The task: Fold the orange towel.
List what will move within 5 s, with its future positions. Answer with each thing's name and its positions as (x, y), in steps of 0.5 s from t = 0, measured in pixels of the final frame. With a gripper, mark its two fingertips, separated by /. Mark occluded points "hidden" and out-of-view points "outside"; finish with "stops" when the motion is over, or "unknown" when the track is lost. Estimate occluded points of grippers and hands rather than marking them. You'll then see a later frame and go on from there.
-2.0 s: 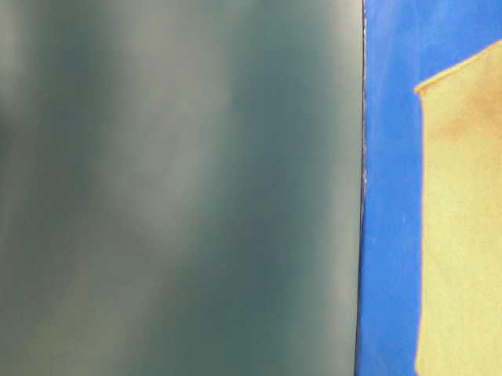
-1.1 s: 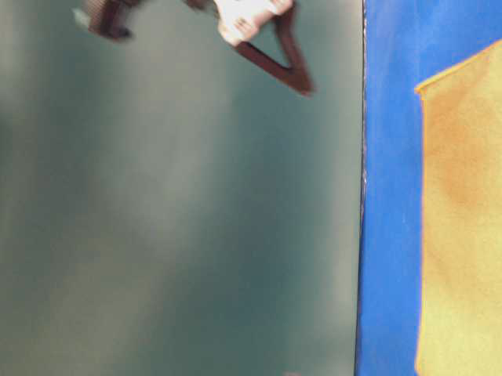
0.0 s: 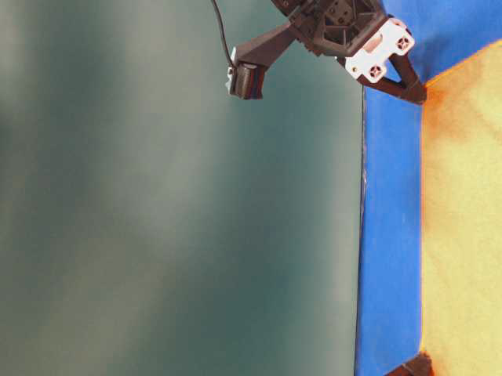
orange towel: (464, 215) (463, 215) (454, 215) (473, 202) (487, 145) (495, 74) (495, 74) (495, 74) (495, 74) (496, 83) (497, 127)
right gripper: (425, 99)/(421, 103) (412, 99)/(408, 103) (399, 96)/(395, 100) (429, 73)/(424, 78) (468, 49)/(461, 55) outside outside (454, 35)/(430, 52) (484, 37)/(467, 50) (500, 42)/(492, 49) (500, 48)/(497, 50)
left gripper: (430, 359)/(424, 353) (416, 360)/(411, 354) (394, 360)/(388, 353) outside outside outside outside outside outside outside outside

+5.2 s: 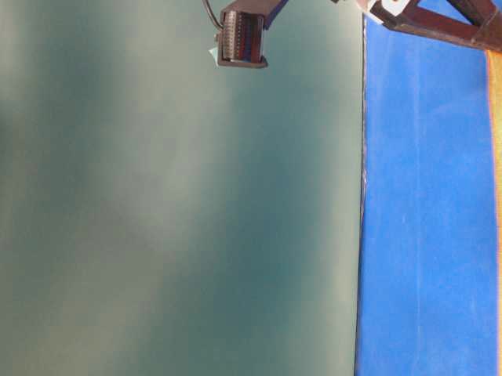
orange towel: (497, 149) (454, 192) (399, 186) (399, 163) (400, 140) (403, 122) (420, 125) (437, 128) (448, 133) (451, 144) (455, 154)
right gripper: (500, 49)/(498, 50) (425, 41)/(419, 45) (310, 31)/(304, 35) (297, 66)/(292, 70) (286, 101)/(281, 105) (280, 132)/(276, 135) (302, 142)/(298, 145) (324, 151)/(320, 155) (333, 153)/(328, 157) (319, 141)/(313, 145) (305, 130)/(299, 133)
left gripper: outside outside outside outside outside (323, 110)/(312, 103) (390, 130)/(380, 123) (458, 150)/(448, 144) (482, 180)/(471, 170) (438, 223)/(420, 206) (393, 267)/(369, 241)

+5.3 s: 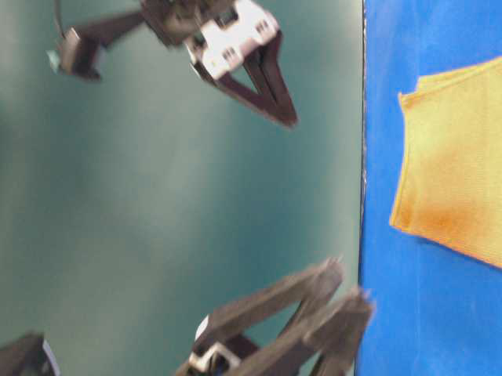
orange towel: (457, 161) (457, 161) (457, 161) (457, 161) (457, 161) (457, 161) (454, 161) (443, 164) (431, 166) (427, 167) (458, 162)
right gripper: (296, 122)/(289, 126) (287, 70)/(279, 75) (278, 18)/(268, 24) (328, 54)/(320, 59) (400, 103)/(394, 107) (428, 100)/(421, 104) (420, 97)/(416, 100) (396, 97)/(391, 101) (372, 98)/(367, 101) (363, 94)/(358, 98) (428, 70)/(422, 76)
left gripper: (366, 295)/(337, 263) (318, 312)/(299, 289) (270, 329)/(260, 315) (315, 272)/(308, 263) (387, 211)/(380, 206) (429, 211)/(422, 206) (419, 214)/(415, 210) (397, 221)/(392, 217) (375, 228)/(369, 224) (371, 238)/(364, 234) (450, 260)/(443, 254)

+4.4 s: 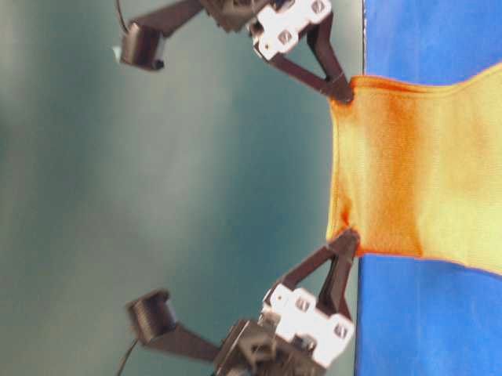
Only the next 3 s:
orange towel: (421, 168) (452, 163) (470, 164) (478, 168) stops
right gripper: (352, 98)/(347, 102) (417, 75)/(411, 80) (467, 64)/(461, 69) (489, 62)/(478, 68) (437, 64)/(412, 79) outside outside
left gripper: (357, 234)/(351, 230) (437, 256)/(429, 250) (480, 273)/(466, 265) (487, 286)/(463, 275) (431, 284)/(398, 270) outside outside

